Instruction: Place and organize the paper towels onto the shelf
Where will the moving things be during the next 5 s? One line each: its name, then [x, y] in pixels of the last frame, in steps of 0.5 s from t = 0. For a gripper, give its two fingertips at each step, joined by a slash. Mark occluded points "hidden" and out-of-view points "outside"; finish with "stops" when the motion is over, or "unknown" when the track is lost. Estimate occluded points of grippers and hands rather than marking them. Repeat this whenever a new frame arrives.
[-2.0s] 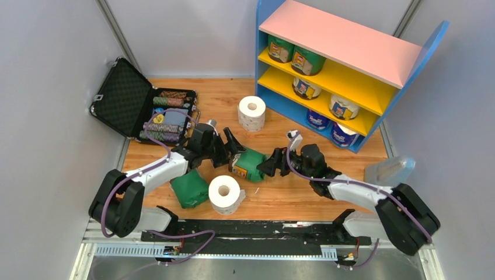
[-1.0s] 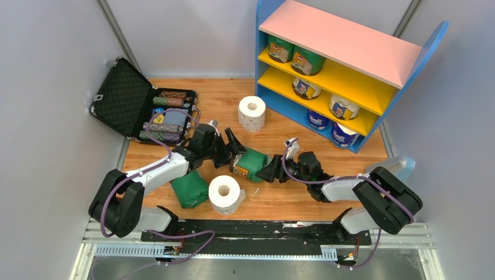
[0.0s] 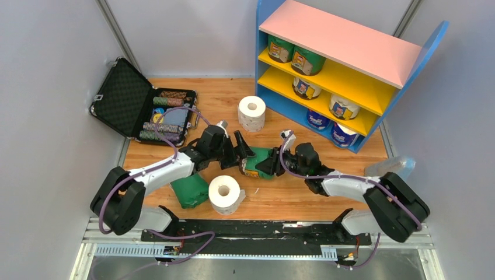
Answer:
green wrapped paper towel roll: [258, 163] [276, 157] [281, 162] [281, 162] [280, 162] [275, 161] [276, 162] [282, 163] stops
robot's left gripper: [239, 163]/[255, 155] [205, 136]/[226, 130] [158, 138]/[184, 133] [149, 142]/[176, 138] [153, 143]/[180, 140] stops
robot's right gripper: [256, 166]/[259, 165] [269, 159]/[275, 158] [265, 160]/[280, 156] [267, 153]/[286, 147] [278, 160]/[290, 155] [275, 157]/[276, 157] [264, 156]/[270, 154] [271, 145]/[277, 143] [282, 156]/[284, 156] [280, 157]/[281, 156] [277, 149]/[290, 144]

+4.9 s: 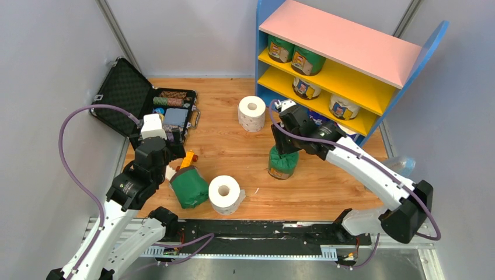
green wrapped paper towel roll: [283, 163] [283, 163] [282, 163] [283, 163] hidden hidden hidden hidden hidden hidden [331, 84]
robot's left gripper: [152, 143]/[179, 139] [153, 143]/[179, 139] [153, 143]/[180, 140] [153, 143]/[180, 140] [161, 133]/[187, 131] stops
robot's right gripper: [277, 148]/[287, 145] [280, 167]/[291, 156] [273, 170]/[282, 159] [279, 168]/[282, 163] [280, 141]/[284, 136] [307, 102]/[313, 97] [318, 88]/[323, 83] [317, 87]/[326, 79] [321, 86]/[329, 80] [323, 86]/[330, 80] [326, 79]/[333, 73]

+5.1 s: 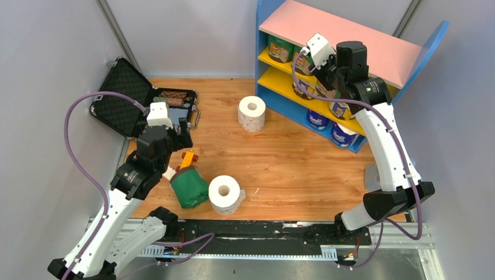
green wrapped paper towel roll: [331, 84] [334, 84] [337, 82] [337, 79] [337, 78] [336, 77] [333, 75] [331, 73] stops
robot's left gripper: [161, 131]/[187, 129] [161, 131]/[187, 128] [160, 131]/[187, 129] [160, 131]/[186, 129] [160, 131]/[186, 128] [159, 131]/[185, 128] [159, 131]/[186, 128] [159, 131]/[185, 128] [159, 131]/[185, 128] [164, 140]/[189, 137] [167, 157]/[191, 152]
robot's right gripper: [326, 75]/[333, 68] [327, 74]/[342, 62] [322, 75]/[347, 62] [330, 87]/[360, 81] [321, 96]/[347, 96] [332, 79]/[354, 82] [328, 74]/[349, 76] [327, 71]/[347, 72] [323, 76]/[346, 76] [312, 99]/[336, 97] [244, 173]/[259, 159]

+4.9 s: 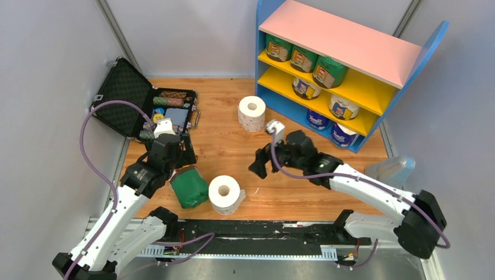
green wrapped paper towel roll: [189, 187] [189, 187] [189, 187] [189, 187] [189, 187] [194, 187] [217, 181] [220, 177] [219, 172] [217, 170] [223, 161]
white dotted paper towel roll: [225, 194] [226, 194] [230, 190] [251, 168] [251, 168] stops
robot's left gripper: [167, 156]/[191, 152] [167, 157]/[191, 152] [166, 157]/[190, 152] [166, 158]/[190, 152] [165, 172]/[188, 164] [174, 184]/[196, 174] [203, 178]/[221, 166] [200, 167]/[219, 156] [169, 154]/[192, 144] [138, 148]/[164, 138] [135, 151]/[161, 141]
robot's right gripper: [249, 167]/[264, 155] [225, 183]/[238, 169] [232, 179]/[240, 170] [264, 136]/[267, 135] [258, 145]/[275, 136] [251, 166]/[266, 152] [243, 186]/[252, 166] [231, 193]/[239, 171] [229, 191]/[232, 170] [223, 176]/[224, 169] [224, 167]/[227, 160]

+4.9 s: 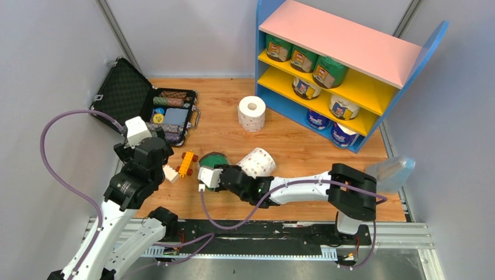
green wrapped paper towel roll: [214, 169] [248, 136] [297, 151] [306, 164] [311, 166] [312, 166] [312, 166] [311, 167] [311, 168] [307, 164] [311, 139]
robot's left gripper: [134, 151]/[160, 140] [137, 151]/[162, 140] [139, 150]/[164, 140] [141, 150]/[166, 140] [141, 150]/[166, 141] [142, 150]/[167, 141] [142, 149]/[168, 140] [142, 150]/[168, 141] [143, 150]/[169, 141] [145, 149]/[170, 141] [152, 132]/[178, 125]
robot's right gripper: [222, 172]/[223, 165] [254, 139]/[261, 134] [303, 153]/[311, 153] [313, 165]/[321, 168] [309, 155]/[332, 163] [315, 149]/[336, 156] [298, 167]/[319, 173] [289, 165]/[310, 165] [295, 164]/[314, 163] [297, 163]/[307, 162] [304, 130]/[313, 129]

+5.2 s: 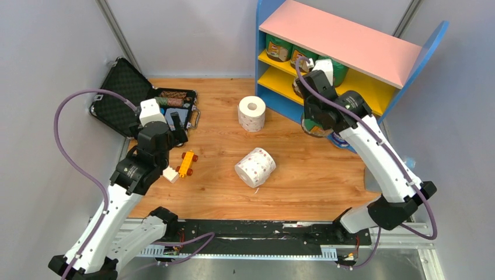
green wrapped paper towel roll: [318, 119] [334, 106] [343, 102] [346, 103] [320, 135] [303, 160] [300, 167] [300, 166] [301, 164] [319, 133] [344, 101]
robot's right gripper: [314, 109]/[323, 109] [335, 89]/[343, 89] [343, 84]/[351, 83] [346, 84]/[354, 84] [312, 120]/[318, 119] [290, 150]/[296, 148] [281, 166]/[300, 163] [285, 170]/[297, 168] [287, 169]/[294, 167] [308, 133]/[315, 132] [337, 100]/[345, 100]

